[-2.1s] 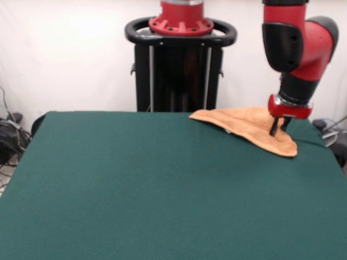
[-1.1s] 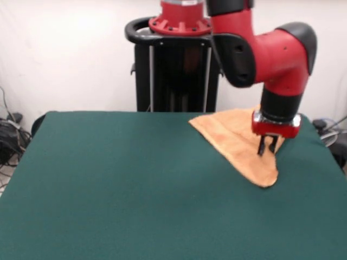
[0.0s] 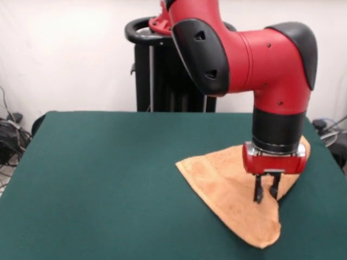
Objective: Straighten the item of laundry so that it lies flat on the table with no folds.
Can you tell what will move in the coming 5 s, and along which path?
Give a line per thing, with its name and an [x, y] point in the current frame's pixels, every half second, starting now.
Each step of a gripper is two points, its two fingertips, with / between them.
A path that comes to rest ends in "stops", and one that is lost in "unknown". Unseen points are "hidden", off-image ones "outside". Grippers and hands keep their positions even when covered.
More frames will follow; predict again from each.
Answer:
gripper: [268, 204]/[266, 204] [287, 210]/[265, 211] [311, 205]/[292, 206] [294, 173]/[276, 175] [271, 153]/[255, 153] [264, 161]/[248, 161] [243, 168]/[226, 167] [232, 175]/[214, 174] [225, 183]/[208, 181] [224, 183]/[209, 181] [220, 182]/[220, 182]

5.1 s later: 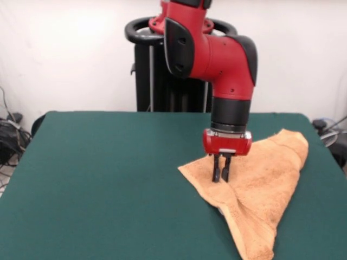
orange towel: [252, 186] [251, 186] [225, 186] [165, 173] [144, 175] [145, 176] [145, 177] [145, 177] [143, 178] [142, 179] [123, 183]
gripper: [220, 182]/[220, 182] [219, 183]/[219, 183] [208, 184]/[208, 184] [143, 172]/[143, 172] [104, 167]/[104, 167] [103, 173]/[103, 173] [106, 175]/[106, 175] [106, 175]/[106, 175] [102, 174]/[102, 174] [98, 173]/[98, 173] [78, 174]/[78, 174]

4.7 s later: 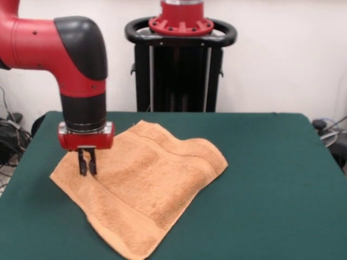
orange towel: [137, 181] [113, 185] [98, 188] stops
gripper: [92, 174]/[92, 174] [59, 172]/[59, 172] [52, 172]/[32, 173] [54, 171]/[34, 173] [96, 158]/[77, 161] [146, 159]/[137, 161] [142, 150]/[142, 150] [147, 152]/[147, 152] [150, 154]/[150, 154] stops

